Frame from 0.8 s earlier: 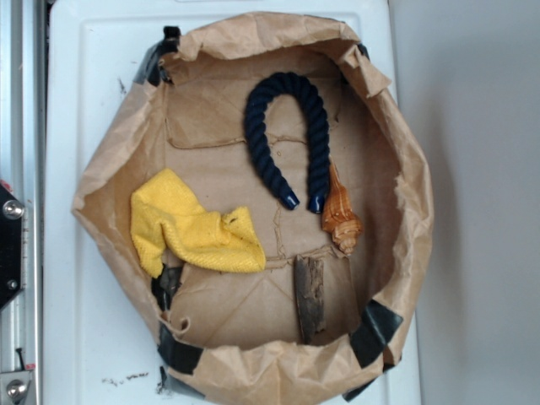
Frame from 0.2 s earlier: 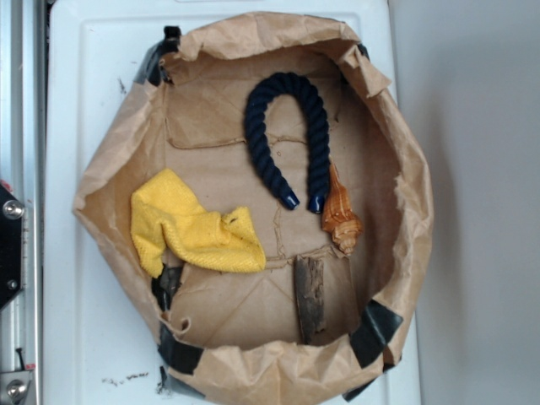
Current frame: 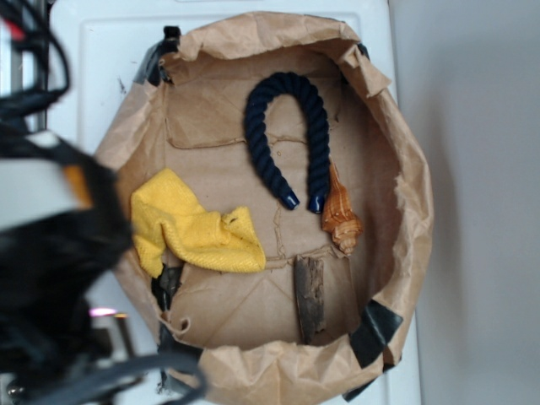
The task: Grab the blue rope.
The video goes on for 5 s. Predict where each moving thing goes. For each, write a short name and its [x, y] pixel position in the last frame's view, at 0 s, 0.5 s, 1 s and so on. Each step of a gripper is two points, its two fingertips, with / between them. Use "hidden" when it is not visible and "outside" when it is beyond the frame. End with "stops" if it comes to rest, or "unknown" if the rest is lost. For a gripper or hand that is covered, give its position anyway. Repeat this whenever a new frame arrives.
blue rope: [288, 138] [288, 138] hidden hidden [288, 138] [288, 138] [288, 138] [293, 142] [294, 144] [287, 153] [274, 163]
orange conch shell: [341, 213] [341, 213] [341, 213] [341, 213] [341, 213] [341, 213] [341, 213] [353, 210] stops
black robot gripper: [34, 291]/[105, 348] [180, 230]/[252, 287] [215, 174]/[282, 238] [228, 148]/[291, 211] [229, 137]/[290, 192] [216, 113]/[278, 163] [227, 105]/[287, 138] [233, 114]/[289, 145] [242, 127]/[275, 147] [242, 137]/[263, 151] [235, 132]/[258, 149]

